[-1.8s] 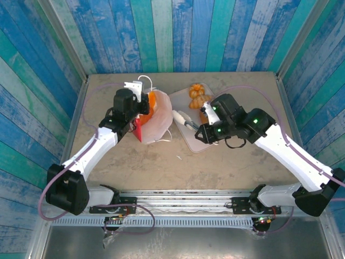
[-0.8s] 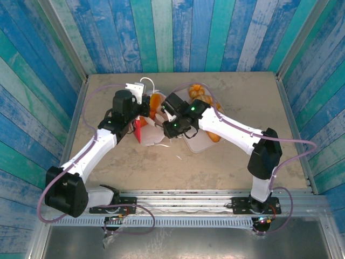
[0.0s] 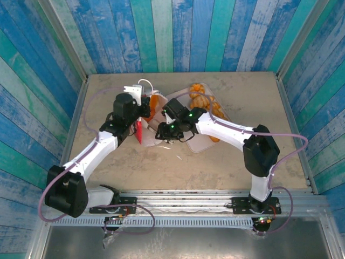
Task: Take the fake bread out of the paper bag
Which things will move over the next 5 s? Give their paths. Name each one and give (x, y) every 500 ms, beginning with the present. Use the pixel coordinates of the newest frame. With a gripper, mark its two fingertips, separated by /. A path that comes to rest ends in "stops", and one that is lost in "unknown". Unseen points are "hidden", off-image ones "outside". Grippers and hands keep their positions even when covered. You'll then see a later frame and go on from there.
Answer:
red and white paper bag: (147, 117) (146, 116) (145, 115) (145, 115) (145, 114) (144, 113) (142, 113) (139, 111) (136, 111) stops
white-tipped metal tongs: (155, 131) (151, 128) (150, 126) (155, 124) (161, 121) (165, 124) (169, 125) (173, 123) (183, 121) (188, 117) (188, 112)
reddish-brown triangular pastry: (146, 112) (144, 112) (144, 111) (147, 111) (151, 111) (152, 111) (154, 111) (157, 108) (166, 104) (177, 103) (180, 103)
orange twisted bread roll: (153, 104) (151, 104) (149, 105) (151, 104) (153, 103) (149, 101) (146, 100) hidden hidden hidden (136, 106)
robot's left gripper: (148, 98)/(149, 98) (149, 99)/(149, 99) (149, 99)/(150, 100) (149, 100)/(150, 100) (148, 97)/(149, 97) (145, 97)/(145, 97) (144, 95)/(145, 95) (143, 94)/(144, 94) (140, 94)/(141, 93) (137, 96)/(138, 96) (130, 93)/(131, 93)
robot's right gripper: (157, 137)/(165, 137) (154, 134)/(161, 135) (151, 131)/(158, 134) (153, 132)/(159, 133) (161, 129)/(167, 129) (164, 128)/(169, 128) (171, 134)/(176, 133) (174, 132)/(179, 131) (186, 130)/(191, 130) (196, 127)/(202, 127) (188, 120)/(194, 119)

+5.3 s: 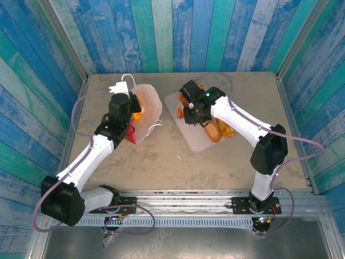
red and white paper bag: (135, 113) (135, 113) (135, 113) (136, 113) (138, 114) (141, 114) (143, 115) (144, 117) stops
white-tipped metal tongs: (189, 113) (187, 112) (186, 111) (185, 111) (187, 112) (190, 118) (185, 127) (177, 133) (168, 134) (158, 130) (154, 126)
orange twisted bread roll: (136, 106) (136, 106) (136, 106) (136, 106) (139, 104) (143, 102) (145, 102) (146, 103) hidden (149, 107) (149, 107)
robot's left gripper: (130, 93)/(132, 93) (131, 94)/(132, 94) (131, 94)/(132, 94) (132, 94)/(132, 94) (135, 95)/(136, 95) (141, 96)/(142, 96) (143, 95)/(144, 96) (147, 100)/(147, 100) (150, 103)/(150, 103) stops
robot's right gripper: (189, 120)/(195, 120) (187, 119)/(193, 118) (186, 119)/(194, 117) (184, 118)/(191, 117) (187, 118)/(194, 117) (193, 126)/(199, 126) (186, 137)/(191, 136) (180, 143)/(185, 142) (169, 139)/(175, 139) (158, 135)/(164, 135) (154, 131)/(160, 131)

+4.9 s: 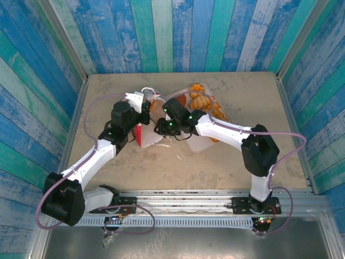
white-tipped metal tongs: (154, 126) (152, 126) (149, 125) (152, 126) (153, 126) (152, 125) (154, 125) (156, 124) (165, 125) (178, 127) (187, 128)
robot's right gripper: (155, 130)/(161, 131) (150, 129)/(156, 129) (147, 128)/(153, 129) (154, 132)/(158, 133) (154, 131)/(160, 132) (153, 129)/(159, 130) (152, 130)/(158, 131) (153, 130)/(158, 131) (161, 130)/(166, 131) (176, 135)/(180, 135) (200, 135)/(204, 136)

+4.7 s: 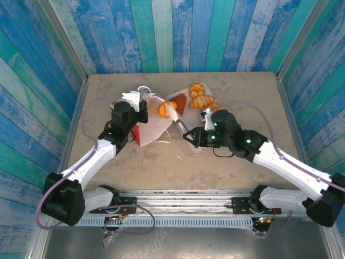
white-tipped metal tongs: (184, 128) (189, 128) (194, 127) (199, 127) (200, 126) (202, 126) (200, 127) (194, 127) (187, 127) (186, 127) (185, 130)
small striped croissant: (167, 109) (175, 111) (182, 114) (190, 116) stops
robot's right gripper: (184, 136)/(188, 137) (206, 136)/(209, 138) (203, 135)/(206, 137) (197, 133)/(201, 136) (198, 132)/(203, 137) (202, 132)/(207, 137) (200, 134)/(206, 137) (202, 132)/(208, 136) (192, 131)/(197, 133) (187, 137)/(193, 137) (189, 139)/(195, 138)

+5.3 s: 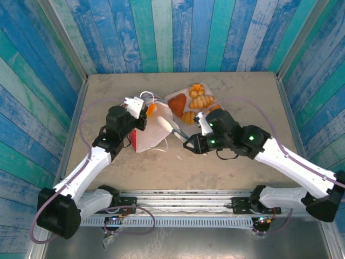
red and white paper bag: (147, 121) (147, 121) (147, 121) (147, 121) (147, 120) (147, 120) (146, 120) (143, 120) (141, 120) (139, 119) (137, 118)
white-tipped metal tongs: (182, 135) (169, 135) (156, 134) (148, 131) (144, 129) (143, 129) (144, 129) (150, 129) (159, 131) (170, 130) (181, 129)
orange twisted bread roll: (150, 111) (151, 111) (153, 111) (153, 111) hidden hidden hidden (147, 113) (145, 115) (153, 113) (161, 112)
robot's left gripper: (147, 107)/(148, 108) (147, 107)/(148, 107) (148, 105)/(149, 105) (150, 106)/(150, 106) (150, 106)/(151, 106) (150, 106)/(151, 106) (149, 105)/(149, 106) (145, 106)/(146, 106) (142, 105)/(143, 105) (139, 103)/(139, 103) (138, 102)/(139, 102)
robot's right gripper: (184, 145)/(190, 144) (164, 138)/(170, 136) (154, 141)/(160, 139) (150, 139)/(156, 138) (147, 137)/(153, 136) (145, 138)/(150, 137) (146, 138)/(151, 137) (151, 136)/(155, 135) (159, 138)/(163, 137) (169, 139)/(173, 138) (182, 138)/(186, 137)

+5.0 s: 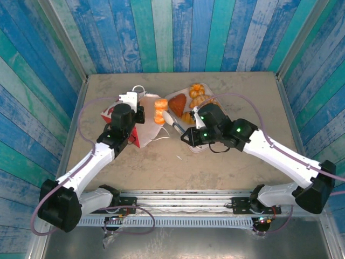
white-tipped metal tongs: (181, 129) (192, 129) (211, 131) (211, 143) (210, 145) (210, 142) (210, 140) (211, 137) (209, 132) (178, 128) (154, 124)
orange twisted bread roll: (161, 112) (173, 109) (195, 110) (196, 127) (195, 132) (195, 131) (194, 130) stops
robot's right gripper: (182, 138)/(186, 137) (191, 133)/(195, 133) (211, 139)/(215, 139) (210, 151)/(214, 152) (209, 150)/(213, 152) (208, 147)/(212, 150) (208, 142)/(212, 145) (210, 142)/(216, 147) (210, 139)/(215, 142) (178, 137)/(182, 138) (155, 129)/(161, 129)

